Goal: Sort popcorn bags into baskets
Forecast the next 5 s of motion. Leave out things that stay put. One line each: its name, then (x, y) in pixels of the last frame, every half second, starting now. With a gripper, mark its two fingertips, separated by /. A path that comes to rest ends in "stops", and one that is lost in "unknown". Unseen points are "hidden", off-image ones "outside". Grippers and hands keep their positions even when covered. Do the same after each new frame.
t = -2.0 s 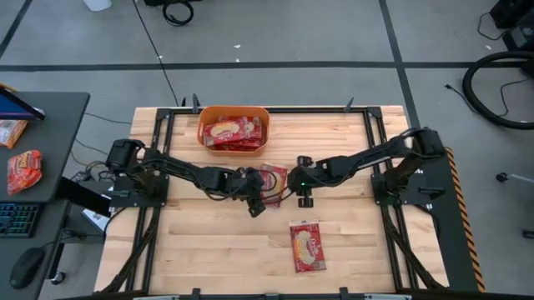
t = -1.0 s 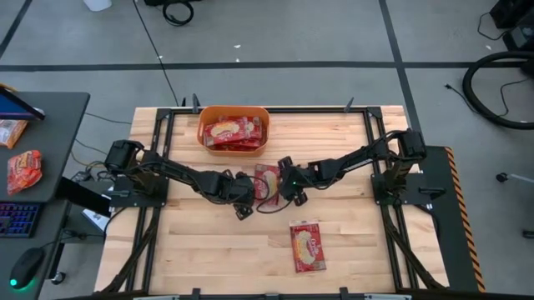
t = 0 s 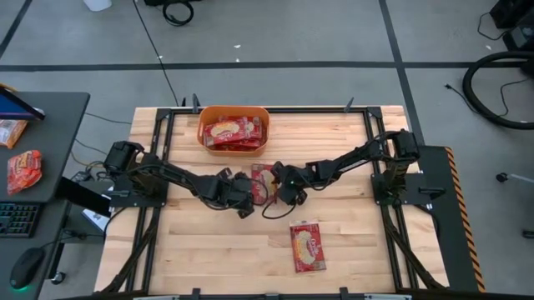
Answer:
red popcorn bag: (264, 183) (263, 183) (263, 184) (264, 185) (264, 183) (264, 180) (264, 184) (257, 161) (249, 137) (241, 131) (233, 129)
robot's left gripper: (243, 187)/(247, 194) (241, 180)/(246, 186) (244, 182)/(249, 188) (245, 184)/(249, 191) (248, 185)/(251, 193) (252, 177)/(257, 193) (256, 183)/(257, 189) (248, 172)/(248, 174) (234, 137)/(234, 138) (226, 122)/(226, 124) (217, 123)/(218, 126)
robot's right gripper: (277, 191)/(272, 184) (275, 192)/(269, 185) (268, 192)/(263, 185) (268, 191)/(266, 188) (274, 187)/(273, 186) (272, 182)/(271, 181) (270, 189)/(270, 187) (271, 163)/(271, 156) (280, 144)/(281, 137) (281, 153)/(282, 146) (281, 153)/(283, 146)

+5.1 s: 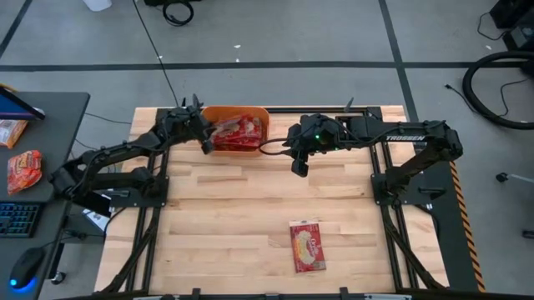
red popcorn bag: (307, 246) (307, 246) (307, 246) (307, 246) (307, 246) (307, 246) (288, 233) (262, 215) stops
robot's left gripper: (217, 123)/(219, 127) (213, 114)/(218, 122) (201, 116)/(207, 123) (221, 145)/(225, 151) (228, 166)/(231, 173) (225, 190)/(228, 197) (225, 194)/(227, 201) (226, 168)/(231, 175) (234, 189)/(238, 197) (251, 205)/(250, 215) (252, 209)/(247, 217)
robot's right gripper: (281, 153)/(283, 146) (281, 153)/(283, 146) (283, 159)/(283, 152) (292, 193)/(290, 187) (299, 230)/(296, 224) (312, 249)/(310, 243) (301, 238)/(299, 232) (256, 191)/(257, 185) (284, 196)/(282, 192) (306, 199)/(305, 195) (310, 199)/(309, 195)

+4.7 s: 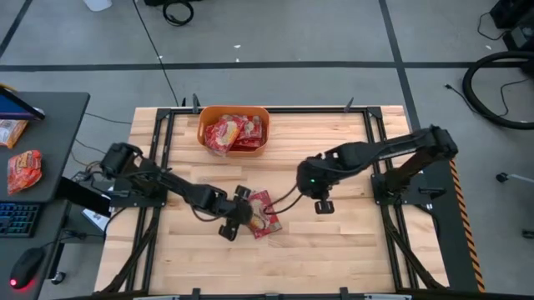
red popcorn bag: (261, 213) (262, 213) (260, 213) (259, 213) (252, 211) (239, 207) (239, 207) (239, 208) (242, 207) (245, 206) (247, 206)
robot's left gripper: (250, 211)/(246, 220) (250, 211)/(246, 218) (250, 210)/(247, 216) (248, 213)/(248, 213) (242, 207)/(242, 207) (239, 185)/(239, 185) (233, 201)/(233, 208) (216, 204)/(215, 212) (215, 210)/(216, 216) (230, 212)/(232, 217) (241, 192)/(244, 198)
robot's right gripper: (308, 198)/(307, 194) (310, 203)/(310, 199) (306, 207)/(306, 202) (302, 209)/(302, 205) (287, 192)/(288, 186) (285, 180)/(285, 175) (281, 181)/(282, 175) (279, 204)/(279, 199) (269, 209)/(268, 204) (263, 223)/(259, 209) (259, 230)/(254, 215)

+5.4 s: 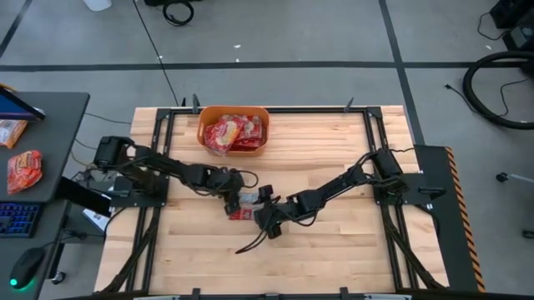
red popcorn bag: (249, 206) (253, 207) (254, 209) (253, 211) (254, 212) (259, 204) (266, 187) (259, 167) (252, 147) (249, 139) (248, 134)
robot's left gripper: (237, 193)/(239, 198) (239, 197)/(241, 202) (239, 206)/(241, 211) (239, 208)/(241, 213) (240, 215)/(241, 221) (247, 204)/(247, 217) (250, 192)/(251, 204) (251, 195)/(251, 196) (238, 162)/(239, 164) (230, 132)/(231, 132) (229, 132)/(232, 133)
robot's right gripper: (255, 220)/(252, 204) (260, 224)/(256, 210) (262, 215)/(259, 202) (261, 215)/(258, 207) (261, 212)/(261, 211) (272, 201)/(272, 201) (274, 193)/(274, 192) (272, 198)/(272, 197) (281, 169)/(282, 163) (287, 165)/(288, 158) (286, 173)/(287, 166)

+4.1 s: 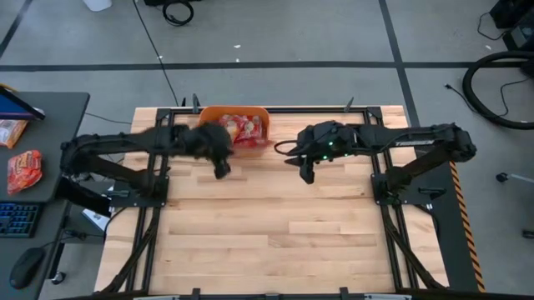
red popcorn bag: (250, 142) (249, 138) (247, 134) (246, 130) stops
robot's left gripper: (236, 152)/(236, 153) (230, 132)/(231, 132) (225, 129)/(230, 130) (225, 109)/(231, 114) (223, 135)/(228, 140) (216, 141)/(220, 146) (202, 138)/(205, 142) (192, 138)/(194, 140) (188, 138)/(189, 141) (198, 144)/(198, 146) (205, 150)/(205, 152)
robot's right gripper: (284, 163)/(286, 157) (286, 167)/(287, 161) (286, 174)/(287, 167) (294, 166)/(295, 161) (297, 164)/(298, 159) (301, 155)/(301, 151) (311, 151)/(311, 148) (330, 146)/(330, 143) (345, 143)/(344, 141) (342, 147)/(341, 145) (335, 153)/(334, 152)

